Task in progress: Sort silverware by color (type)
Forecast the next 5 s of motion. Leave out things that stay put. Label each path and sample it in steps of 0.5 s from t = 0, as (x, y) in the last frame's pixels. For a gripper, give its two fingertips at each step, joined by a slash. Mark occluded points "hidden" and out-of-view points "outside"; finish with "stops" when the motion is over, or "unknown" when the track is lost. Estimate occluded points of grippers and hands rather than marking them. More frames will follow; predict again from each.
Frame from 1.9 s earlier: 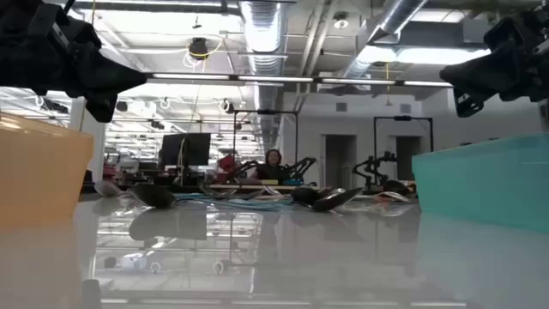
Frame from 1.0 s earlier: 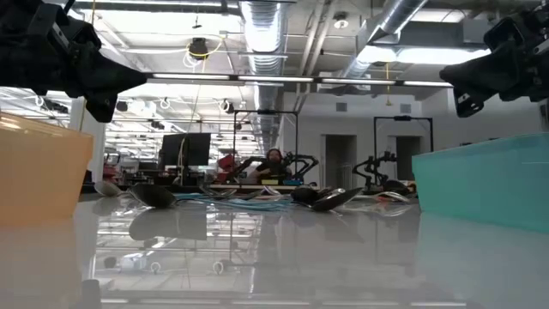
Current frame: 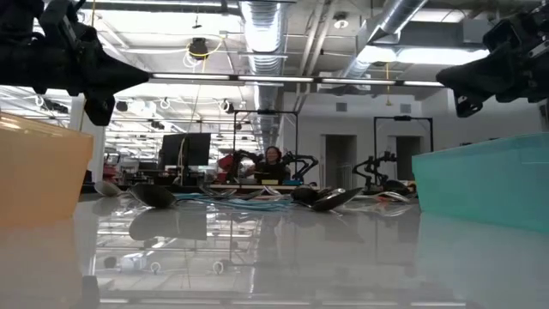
robot's left gripper: (148, 79)/(148, 79) (151, 81)/(151, 81) (150, 85)/(150, 85) (149, 86)/(149, 85) (149, 88)/(149, 88) (149, 89)/(149, 89) (148, 78)/(148, 78) outside (181, 45)/(189, 39) (178, 97)/(186, 95) (147, 129)/(157, 128)
robot's right gripper: (439, 78)/(435, 82) (436, 76)/(433, 80) (436, 75)/(433, 80) (437, 31)/(433, 38) (439, 25)/(435, 32) (438, 26)/(434, 32) (433, 27)/(431, 34) outside/(434, 2) (395, 25)/(400, 39) (373, 79)/(380, 85) (357, 109)/(364, 113)

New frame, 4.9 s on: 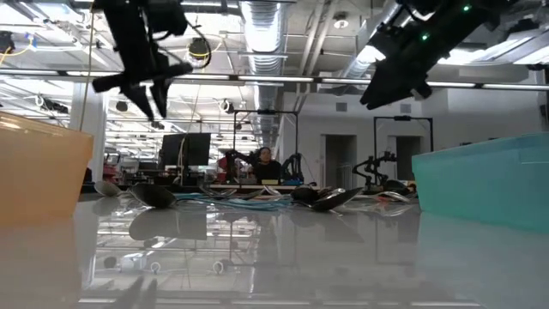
orange-handled spoon: (114, 190) (114, 190) (114, 190) (114, 190) (114, 190) (114, 190) (116, 190) (129, 185) (141, 165) (186, 75) (221, 29)
robot's left gripper: (154, 121)/(163, 119) (124, 154)/(135, 154) (111, 170)/(130, 170) (107, 182)/(127, 181) (110, 182)/(129, 181) (105, 199)/(124, 200) (113, 202)/(117, 202) (142, 192)/(142, 192) (157, 171)/(157, 171) (207, 66)/(207, 66) (239, 12)/(239, 12)
robot's right gripper: (358, 105)/(366, 110) (352, 106)/(359, 110) (351, 105)/(359, 110) (351, 105)/(359, 110) (351, 105)/(359, 110) (351, 105)/(359, 110) (351, 104)/(358, 109) (345, 97)/(353, 103) (335, 83)/(342, 91) (319, 38)/(324, 50) (316, 0)/(319, 26)

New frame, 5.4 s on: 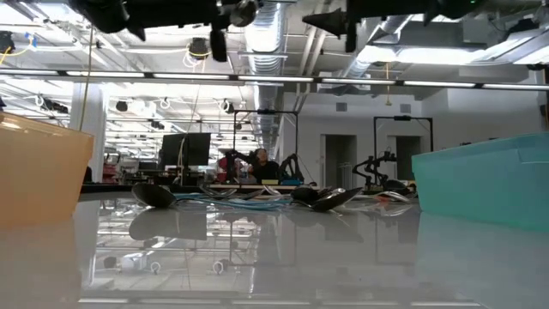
orange-handled spoon: (244, 15) (252, 15) (259, 15) (264, 15) (269, 15) (273, 15) (273, 15) (274, 18) (276, 26) (323, 32) (382, 39)
robot's left gripper: (265, 0)/(265, 0) outside outside outside (294, 5)/(294, 5) outside outside outside (294, 6)/(295, 5) (289, 26)/(290, 5) (263, 30)/(265, 9)
robot's right gripper: outside/(299, 19) outside/(282, 5) outside/(282, 6) outside/(282, 6) outside/(277, 12) outside/(279, 17) outside/(283, 16) outside/(286, 10) (285, 5)/(285, 7) (307, 31)/(307, 32) (374, 46)/(374, 48)

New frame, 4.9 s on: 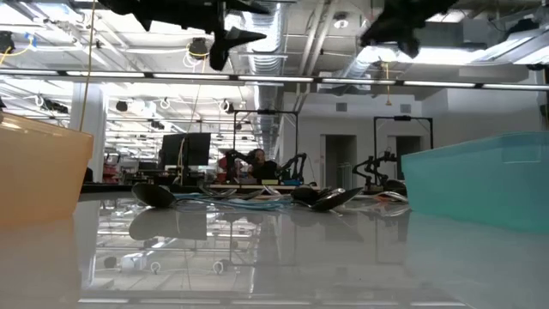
orange-handled spoon: (369, 36) (434, 50) (486, 67) (503, 108) (512, 143) hidden hidden hidden hidden hidden hidden
robot's left gripper: (267, 34)/(270, 13) (246, 26)/(248, 4) (235, 24)/(238, 3) (233, 32)/(237, 13) (231, 36)/(236, 17) (227, 47)/(232, 30) (223, 78)/(231, 63) (172, 141)/(188, 137) (164, 165)/(183, 165) (151, 187)/(170, 189) (148, 200)/(162, 201)
robot's right gripper: (360, 42)/(360, 44) (415, 50)/(416, 52) (491, 78)/(490, 80) (534, 132)/(530, 133) (547, 172)/(541, 172) (540, 181)/(520, 183) (486, 117)/(467, 131) (442, 76)/(436, 92) stops

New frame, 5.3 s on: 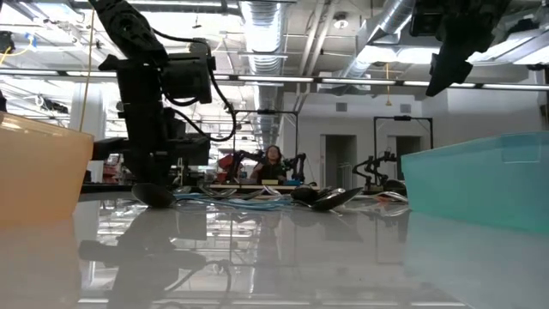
blue-handled utensil: (175, 195) (200, 136) (225, 78) (250, 19) (250, 21) (250, 22) (268, 21) (289, 4) (235, 15) hidden hidden
robot's left gripper: (163, 200)/(163, 200) (202, 147)/(202, 147) (250, 40)/(250, 40) (256, 13)/(256, 13) (257, 9)/(257, 9) (257, 11)/(257, 11) (254, 23)/(256, 15) (237, 14)/(239, 4) outside stops
robot's right gripper: (433, 80)/(429, 94) (366, 37)/(364, 52) outside/(292, 5) outside/(259, 21) outside/(248, 17) (249, 10)/(249, 12) (263, 20)/(263, 20) (287, 2)/(287, 2) (214, 7)/(214, 8) outside outside

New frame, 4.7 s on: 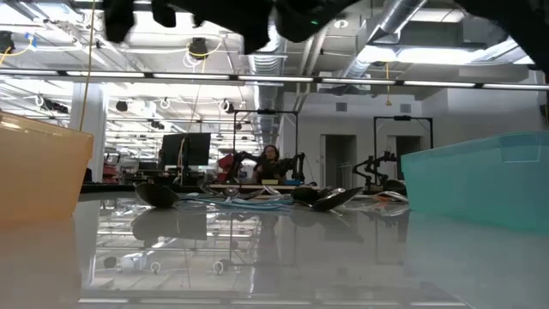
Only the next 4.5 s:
robot's right gripper: outside outside outside outside (165, 37)/(170, 59) (278, 83)/(279, 95) (336, 76)/(338, 85) (352, 119)/(359, 127) (325, 155)/(332, 158) (299, 163)/(312, 166)

